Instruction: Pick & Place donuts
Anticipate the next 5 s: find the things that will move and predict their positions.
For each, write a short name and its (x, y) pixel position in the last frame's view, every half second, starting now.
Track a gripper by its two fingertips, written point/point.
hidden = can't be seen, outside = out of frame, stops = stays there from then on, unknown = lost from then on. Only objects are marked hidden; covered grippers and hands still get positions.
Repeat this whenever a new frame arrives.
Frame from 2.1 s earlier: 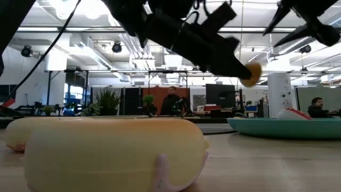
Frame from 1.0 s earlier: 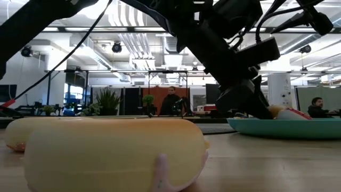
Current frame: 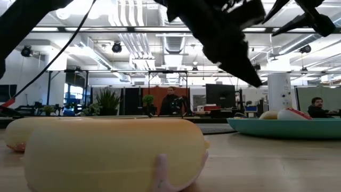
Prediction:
purple frosted donut: (116, 157) (116, 157) (116, 157) (116, 157) (116, 157) (115, 158) (113, 158) (118, 155) (128, 150) (138, 145) (143, 72)
robot's left gripper: (257, 87)/(257, 88) (196, 71)/(195, 69) (122, 79)/(120, 76) (98, 76)/(96, 71) (93, 79)/(91, 74) (92, 80)/(90, 75) (92, 80)/(90, 75) (93, 80)/(91, 76) (93, 80)/(91, 76) (93, 80)/(91, 76) (102, 70)/(100, 65)
robot's right gripper: (262, 25)/(271, 35) (267, 33)/(275, 44) (257, 52)/(265, 67) (234, 60)/(227, 75) (256, 63)/(199, 79) (201, 123)/(150, 107) (228, 140)/(147, 118) (188, 139)/(137, 112) (143, 145)/(107, 114) (142, 148)/(132, 135) (138, 57)/(138, 57)

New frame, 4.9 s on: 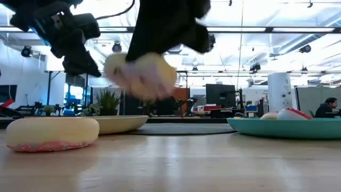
purple frosted donut: (141, 76) (160, 50) (154, 54) (153, 56) (152, 57) (151, 57) (150, 59) (148, 61) (146, 64) (132, 76) (114, 92)
robot's left gripper: (98, 74)/(96, 69) (114, 45)/(115, 45) (129, 52)/(131, 49) (140, 55)/(144, 52) (142, 56)/(146, 55) (139, 57)/(144, 56) (143, 61)/(149, 59) (144, 61)/(150, 59) (144, 66)/(144, 66) (129, 84)/(129, 84) (106, 91)/(106, 92)
robot's right gripper: (134, 67)/(135, 68) (158, 39)/(159, 40) (157, 47)/(157, 47) (156, 49)/(156, 50) (155, 52)/(155, 52) (153, 51)/(153, 52) (153, 51)/(153, 51) (151, 50)/(151, 51) (148, 52)/(149, 63) (181, 44)/(190, 60) (214, 38)/(224, 51)

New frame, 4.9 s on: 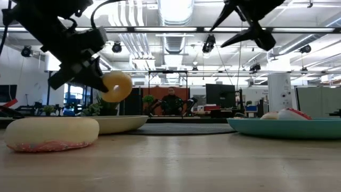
purple frosted donut: (116, 86) (109, 106) (104, 114) (99, 116) (95, 118) stops
chocolate frosted donut: hidden hidden hidden hidden hidden hidden hidden hidden hidden (11, 98) (53, 98)
beige plate: (100, 124) (100, 124) (92, 124) stops
robot's left gripper: (109, 88)/(109, 88) (102, 105)/(101, 107) (102, 93)/(95, 97) (42, 67)/(26, 60) outside outside outside outside outside outside (69, 94)/(69, 94)
robot's right gripper: (210, 34)/(220, 47) (216, 41)/(226, 55) (216, 40)/(225, 54) (213, 37)/(220, 53) (212, 58)/(219, 72) (210, 56)/(217, 71) (209, 58)/(216, 71) (209, 58)/(216, 72) (209, 59)/(216, 72) (209, 59)/(217, 72) (206, 54)/(213, 69)

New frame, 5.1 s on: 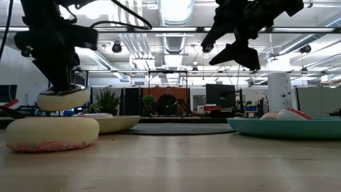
purple frosted donut: (93, 119) (102, 117) (123, 118) (131, 119) stops
chocolate frosted donut: (63, 98) (67, 113) (100, 111) (121, 105) (115, 108) (112, 110) (115, 105) (119, 99) (115, 100) (112, 108) (113, 111)
beige plate: (92, 124) (100, 123) (120, 122) (129, 122) stops
robot's left gripper: (68, 96)/(68, 96) (71, 120)/(71, 120) (102, 114)/(102, 114) (121, 104)/(121, 104) (117, 105)/(117, 105) (111, 106)/(112, 109) (115, 98)/(117, 100) (117, 94)/(119, 95) (116, 95)/(118, 95) (114, 88)/(116, 89) (114, 82)/(117, 79)
robot's right gripper: (202, 49)/(209, 65) (199, 51)/(207, 65) (199, 52)/(207, 66) (199, 52)/(207, 66) (198, 54)/(207, 67) (197, 52)/(205, 66) (163, 55)/(172, 68) (133, 71)/(140, 80) (117, 85)/(123, 92) (136, 91)/(141, 95) (137, 100)/(142, 102)

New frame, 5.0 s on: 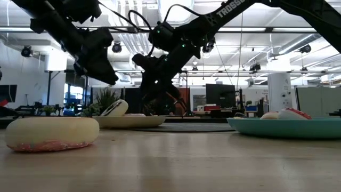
pink sprinkled donut: (52, 134) (52, 134) (52, 134) (52, 134) (52, 134) (52, 134) (52, 134) (52, 134) (52, 134) (51, 135) (60, 128)
robot's left gripper: (114, 82)/(117, 79) (111, 97)/(114, 95) (98, 108)/(101, 106) (97, 110)/(100, 108) (104, 102)/(106, 99) (79, 91)/(72, 84) (86, 57)/(85, 42) (92, 28)/(90, 14) (87, 23)/(83, 7) (87, 23)/(83, 7) (86, 25)/(82, 10)
robot's right gripper: (137, 100)/(142, 102) (137, 112)/(140, 114) (125, 109)/(129, 111) (137, 110)/(139, 111) (135, 95)/(138, 96) (155, 74)/(154, 75) (144, 57)/(136, 56) (101, 66)/(94, 65) (62, 112)/(69, 106) (36, 114)/(49, 108) (40, 153)/(55, 138)

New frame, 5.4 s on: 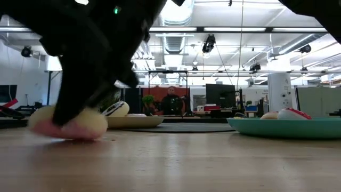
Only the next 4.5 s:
pink sprinkled donut: (68, 123) (109, 73) (135, 79) (142, 99) (143, 107) (144, 113) (142, 114) (141, 115) stops
robot's left gripper: (85, 25)/(81, 9) (80, 18)/(73, 0) (79, 10)/outside (92, 24)/(90, 10) (93, 28)/(92, 15) (93, 27)/(92, 15) (93, 27)/(92, 15) (94, 30)/(94, 18) (94, 31)/(95, 19) (94, 33)/(94, 22)
robot's right gripper: (62, 121)/(65, 121) (108, 52)/(108, 52) (133, 66)/(133, 66) (138, 95)/(138, 96) (139, 97)/(143, 101) (150, 91)/(154, 94) (153, 98)/(156, 100) (147, 112)/(150, 113) (147, 95)/(149, 97) (141, 109)/(145, 111)

